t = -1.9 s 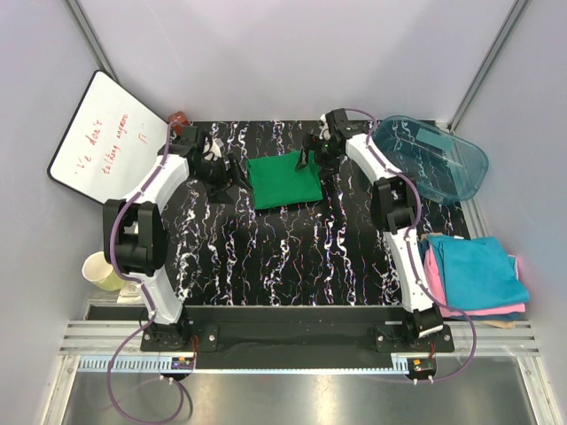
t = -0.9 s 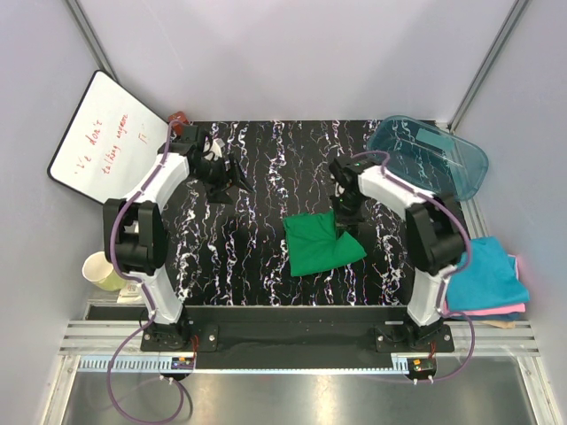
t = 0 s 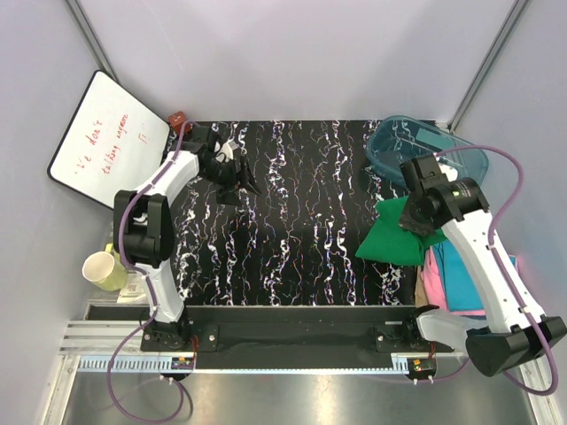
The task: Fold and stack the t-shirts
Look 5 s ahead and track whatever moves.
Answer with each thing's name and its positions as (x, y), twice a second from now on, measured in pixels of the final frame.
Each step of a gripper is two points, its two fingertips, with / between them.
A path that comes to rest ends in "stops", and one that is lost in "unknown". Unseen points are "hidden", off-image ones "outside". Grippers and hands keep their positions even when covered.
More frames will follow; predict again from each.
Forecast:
green folded t-shirt: (399, 234) (421, 230) (399, 229) (351, 199) (324, 221) (327, 243) (324, 241) (301, 231) (279, 221) (272, 218) (272, 218)
robot's left gripper: (243, 204)/(261, 194) (245, 201)/(263, 191) (245, 203)/(263, 192) (243, 204)/(262, 194) (242, 205)/(261, 194) (272, 202)/(293, 197) (323, 233)/(323, 233) (311, 238)/(311, 238) (264, 218)/(264, 218) (306, 197)/(327, 202) (340, 235)/(362, 234)
robot's right gripper: (409, 229)/(409, 229) (436, 226)/(436, 226) (408, 222)/(408, 222) (346, 190)/(346, 190) (329, 226)/(341, 228) (334, 195)/(363, 198) (385, 176)/(415, 185) (398, 168)/(430, 177) (400, 171)/(432, 179) (410, 167)/(440, 180) (408, 167)/(437, 181)

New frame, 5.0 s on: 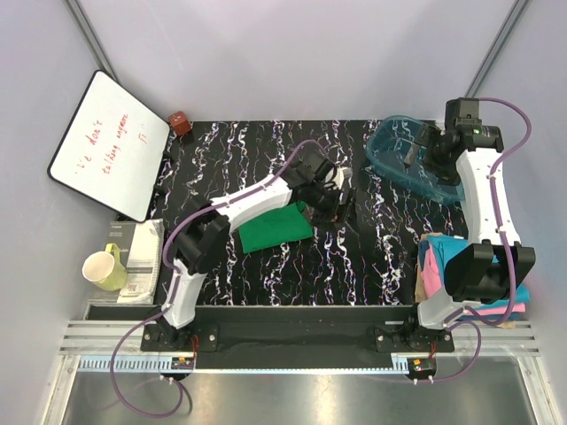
robot's left gripper: (337, 233)/(359, 233) (379, 281)/(399, 280) (381, 283)/(400, 279) (300, 199)/(322, 195) (282, 197)/(307, 195) (276, 196)/(299, 194) (274, 200)/(296, 197) (276, 202)/(297, 198) (274, 208)/(295, 204) stops
robot's right gripper: (408, 167)/(437, 181) (408, 164)/(437, 179) (402, 168)/(430, 183) (397, 195)/(428, 205) (385, 231)/(417, 232) (396, 242)/(423, 232) (419, 245)/(436, 238) (395, 225)/(422, 216) (375, 262)/(405, 260) (383, 262)/(409, 265) (378, 248)/(401, 252)

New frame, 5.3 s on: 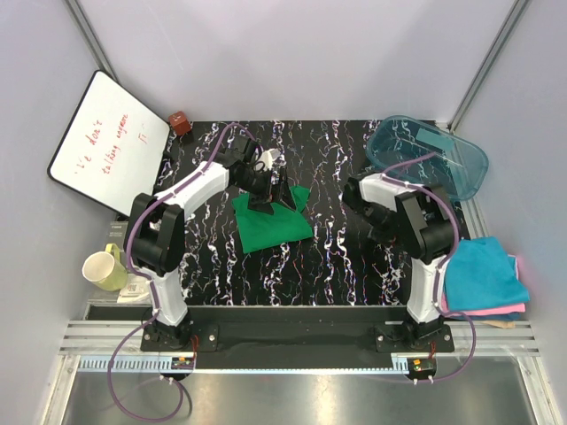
stack of folded t-shirts: (471, 279) (471, 279) (471, 279) (471, 279) (471, 279) (470, 280) (460, 277) (435, 261) (421, 250) stops
robot's right gripper: (391, 246)/(413, 252) (409, 211)/(434, 229) (416, 242)/(441, 260) (412, 257)/(436, 271) (414, 267)/(436, 277) (424, 273)/(425, 274) (421, 271)/(422, 272) (381, 251)/(382, 251) (368, 191)/(398, 204) (448, 231)/(469, 251) (471, 257)/(471, 257)

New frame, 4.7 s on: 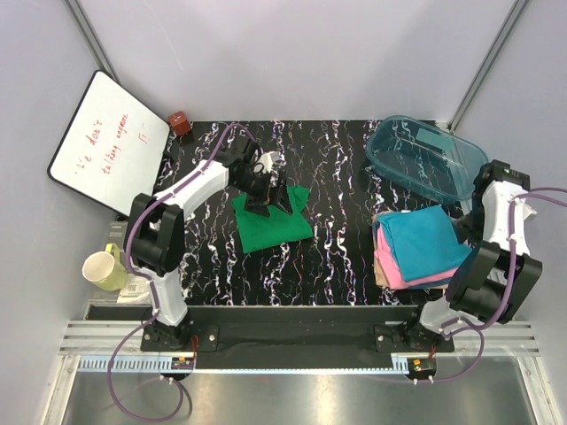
stack of folded t-shirts: (420, 249) (420, 249) (420, 250) (420, 250) (416, 249) (401, 246) (381, 244) (375, 245) stops
translucent blue plastic bin: (428, 158) (428, 158) (428, 158) (428, 158) (426, 156) (419, 151) (409, 145) stops
robot's left gripper: (270, 215)/(292, 212) (269, 214)/(291, 211) (268, 214)/(290, 211) (268, 214)/(290, 212) (267, 215)/(289, 212) (265, 216)/(288, 214) (264, 216)/(287, 214) (265, 212)/(288, 210) (236, 206)/(260, 199) (223, 219)/(247, 210) (218, 216)/(243, 207)
robot's right gripper: (462, 245)/(479, 264) (463, 269)/(463, 269) (460, 272)/(460, 272) (476, 255)/(476, 255) (474, 263)/(474, 263) (460, 262)/(460, 262) (423, 251)/(423, 251) (414, 257)/(414, 257) (420, 191)/(433, 197) (345, 185)/(368, 190) (297, 201)/(323, 202)

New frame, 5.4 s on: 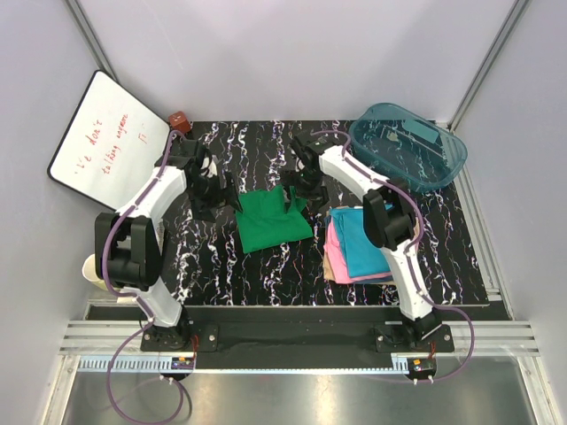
green folded t-shirt: (272, 218) (273, 220) (284, 224) (306, 216) (334, 209) (360, 216) (366, 234) stops
robot's left gripper: (216, 220)/(241, 211) (215, 222)/(241, 212) (214, 221)/(240, 212) (216, 220)/(241, 211) (216, 219)/(242, 211) (217, 220)/(243, 212) (229, 221)/(254, 215) (257, 218)/(284, 216) (259, 216)/(286, 214) (257, 219)/(283, 218) (253, 219)/(280, 219)
robot's right gripper: (286, 212)/(311, 212) (287, 220)/(295, 219) (303, 222)/(303, 222) (314, 201)/(314, 201) (341, 208)/(341, 208) (374, 225)/(374, 225) (385, 241)/(385, 241) (371, 211)/(403, 215) (355, 227)/(355, 227) (320, 236)/(320, 236) (326, 240)/(326, 240)

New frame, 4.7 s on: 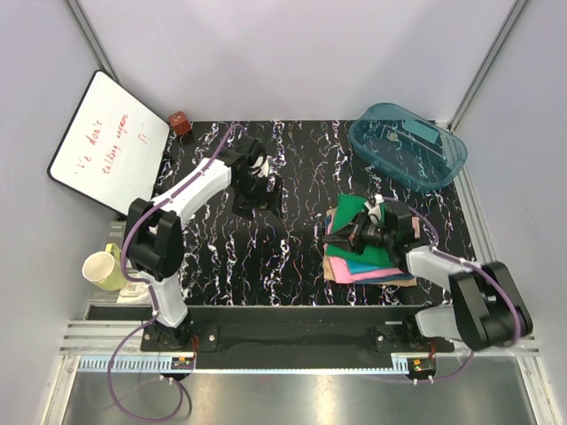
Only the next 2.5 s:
robot's left gripper: (255, 220)/(282, 219) (253, 217)/(280, 217) (253, 217)/(280, 217) (251, 214)/(279, 214) (251, 213)/(278, 214) (244, 204)/(272, 204)
robot's right gripper: (324, 239)/(324, 239) (326, 241)/(326, 241) (326, 200)/(326, 200) (356, 206)/(356, 206) (372, 233)/(372, 233) (367, 206)/(391, 212)

